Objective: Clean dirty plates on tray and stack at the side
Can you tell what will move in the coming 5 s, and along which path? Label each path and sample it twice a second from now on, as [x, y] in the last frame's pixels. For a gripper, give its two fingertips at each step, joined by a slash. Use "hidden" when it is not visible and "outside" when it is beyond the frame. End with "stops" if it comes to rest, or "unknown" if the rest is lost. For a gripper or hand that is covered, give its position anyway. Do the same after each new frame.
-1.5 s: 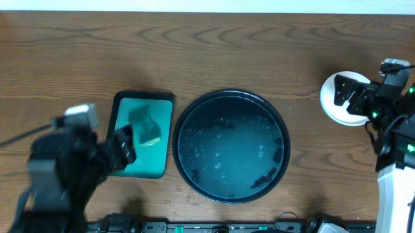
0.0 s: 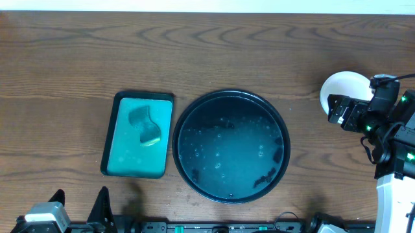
robot's left gripper: [64, 190]/[104, 188] [67, 195]/[107, 192] [77, 144]/[113, 141] [89, 126]/[123, 127] [104, 124]/[135, 126] [116, 133]/[143, 132] stops
robot's right gripper: [330, 97]/[363, 103] [330, 97]/[363, 103] [330, 97]/[363, 103] [330, 97]/[363, 103] [330, 97]/[363, 103] [330, 97]/[363, 103] [330, 97]/[363, 103] [330, 97]/[363, 103] [309, 109]/[346, 105] [284, 135]/[320, 119] [275, 139]/[309, 122]

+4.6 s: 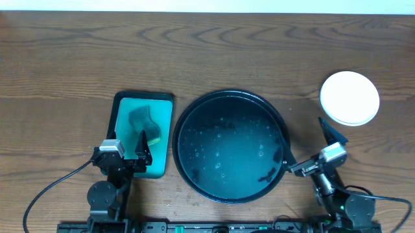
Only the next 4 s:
robot's right gripper: [281, 135]/[318, 119] [275, 139]/[309, 123] [277, 141]/[310, 130] [290, 136]/[324, 130] stops

